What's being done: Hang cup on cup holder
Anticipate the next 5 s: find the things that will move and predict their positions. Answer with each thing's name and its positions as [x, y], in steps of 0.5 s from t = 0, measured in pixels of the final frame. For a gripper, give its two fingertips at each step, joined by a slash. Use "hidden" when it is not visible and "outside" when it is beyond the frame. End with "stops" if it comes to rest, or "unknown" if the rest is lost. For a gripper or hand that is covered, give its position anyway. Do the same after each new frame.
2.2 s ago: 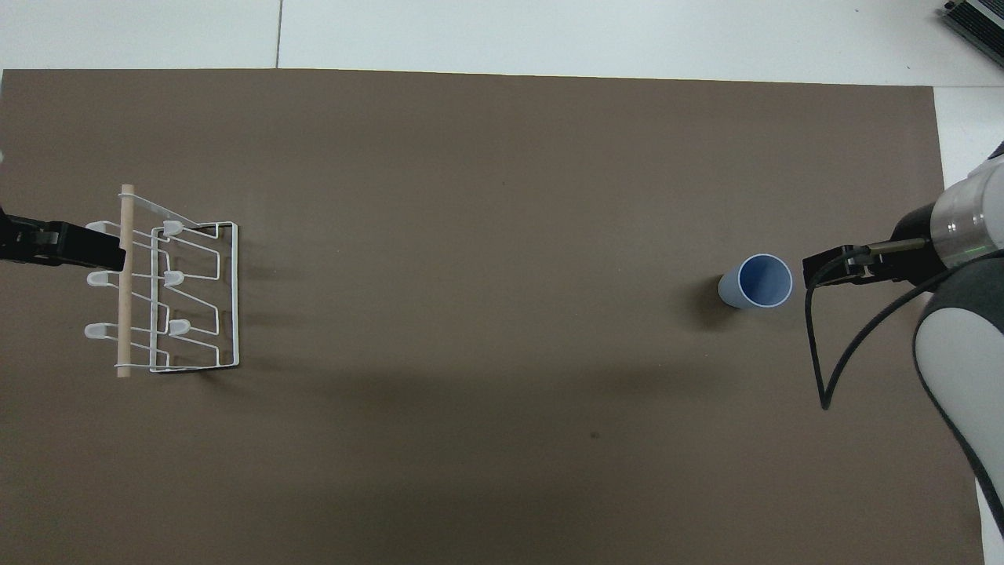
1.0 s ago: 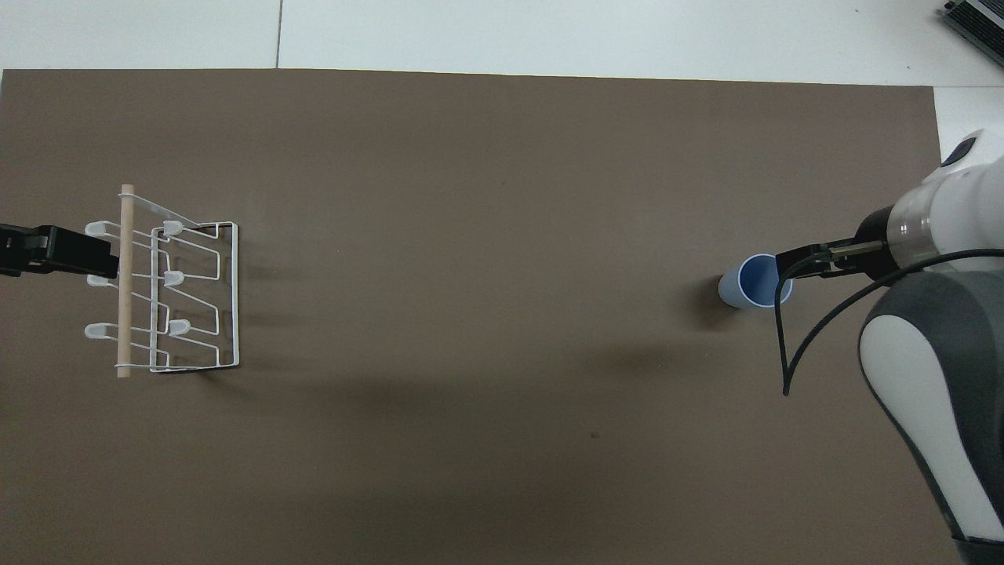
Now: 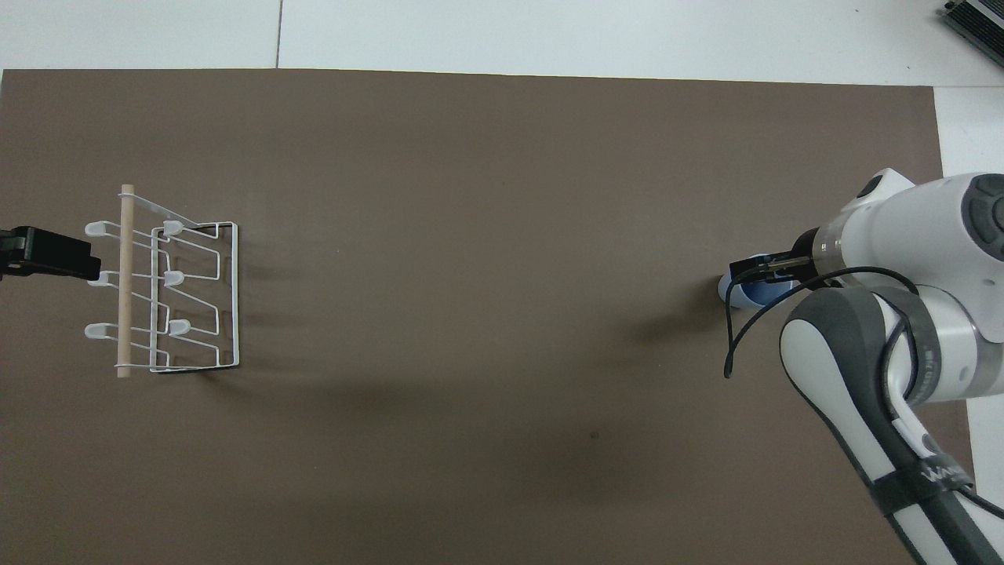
blue plastic cup: [756, 284] [756, 284] [756, 284] [756, 284] [755, 283] [754, 279] [759, 273] [769, 264] [796, 263] [806, 274] [781, 273]
robot's right gripper: [801, 268]/[737, 275] [767, 277]/[707, 283] [757, 275]/[698, 282] [755, 277]/[697, 283] [747, 279]/[703, 283] [731, 279]/[727, 279] [731, 279]/[728, 279] [753, 265]/[750, 266] [780, 258]/[776, 258] [793, 275]/[789, 276] [780, 282]/[775, 282]

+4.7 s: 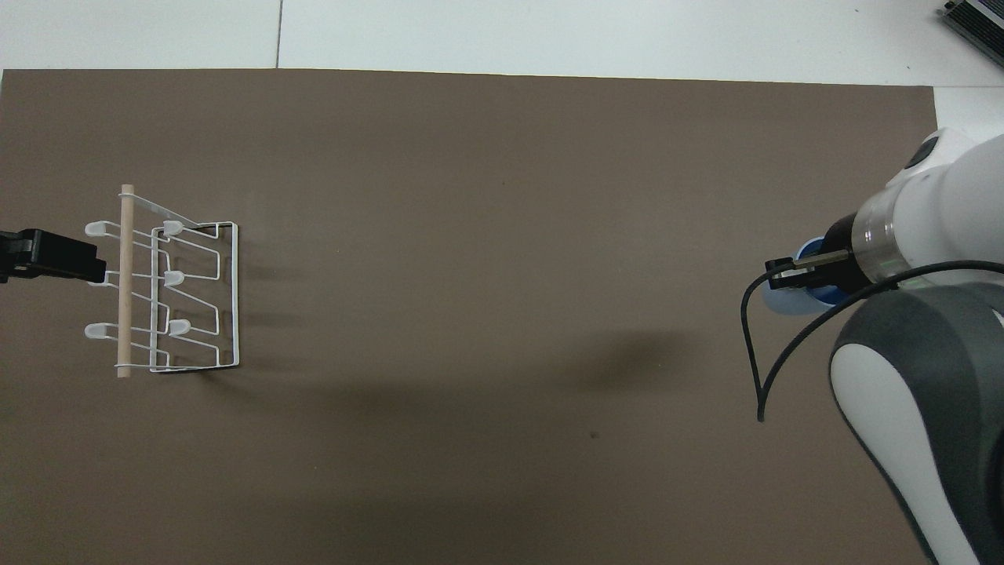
blue plastic cup: [806, 278] [760, 269] [681, 256] [573, 274] [446, 275] [361, 275] [313, 263] [291, 255] stops
robot's left gripper: [88, 271]/outside [88, 271]/outside [90, 271]/outside [92, 271]/[1, 272] [103, 278]/[19, 266] [122, 302]/[66, 247] [133, 315]/[116, 233] [165, 315]/[169, 224] [221, 304]/[226, 208] [268, 281]/[270, 185] [273, 288]/[277, 197]
robot's right gripper: [789, 279]/[785, 280] [750, 283]/[746, 284] [665, 260]/[662, 261] [567, 265]/[564, 264] [448, 252]/[445, 248] [373, 244]/[371, 239] [335, 231]/[334, 226] [315, 222]/[314, 216] stops

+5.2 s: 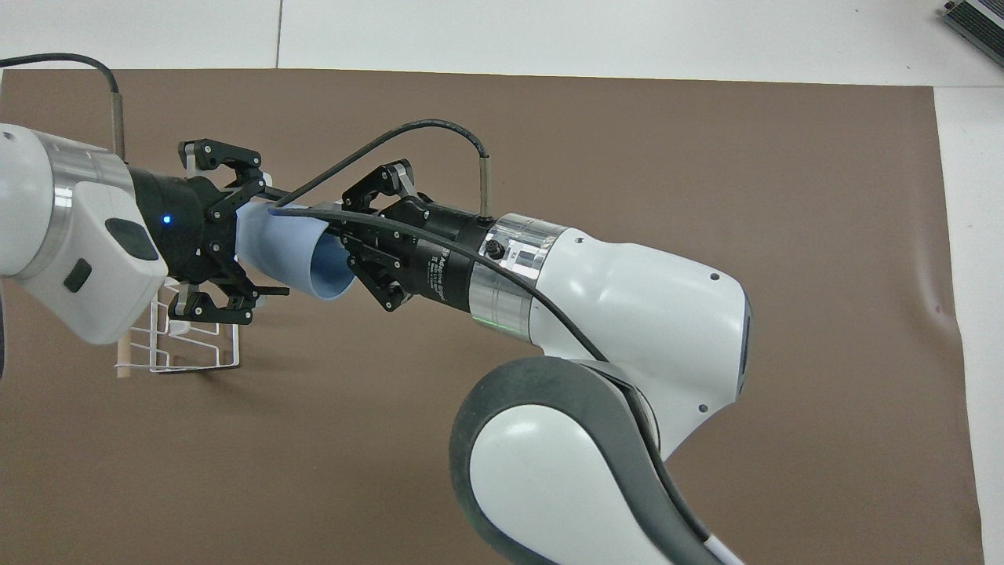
blue plastic cup: [290, 251] [292, 250] [292, 250] [291, 248] [284, 246] [246, 239] [186, 224] [145, 202] [112, 181] [93, 176] [89, 182]
robot's left gripper: [274, 285]/[278, 198] [277, 278]/[281, 203] [276, 278]/[280, 203] [276, 278]/[279, 204] [270, 277]/[273, 204] [214, 268]/[217, 198] [146, 252]/[150, 182] [100, 239]/[102, 169] [86, 214]/[94, 148] stops
robot's right gripper: [315, 217]/[315, 212] [316, 216]/[315, 211] [315, 216]/[314, 210] [314, 217]/[313, 206] [314, 231]/[310, 186] [315, 232]/[310, 182] [350, 238]/[323, 201] [463, 247]/[421, 232] [610, 263]/[566, 271] [715, 272]/[671, 278] [785, 272]/[738, 278]

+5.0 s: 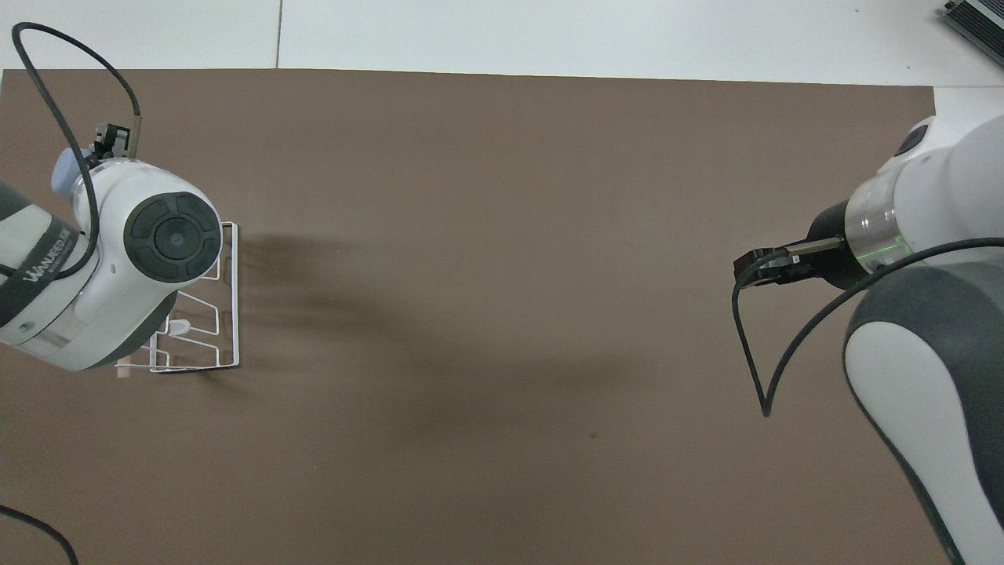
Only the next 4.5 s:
blue plastic cup: [89, 182] [101, 185] [110, 194] [116, 205] hidden hidden [198, 243] stops
robot's left gripper: [82, 208]/[91, 151] [88, 211]/[98, 154] [88, 222]/[97, 165] [83, 228]/[92, 170] [82, 236]/[92, 164] [102, 257]/[88, 183] [120, 245]/[76, 171] [87, 283]/[22, 223] [80, 299]/outside [70, 280]/outside
robot's right gripper: [786, 272]/[739, 278] [800, 288]/[752, 293] [818, 284]/[744, 292] [825, 283]/[750, 290] [838, 280]/[763, 286] stops

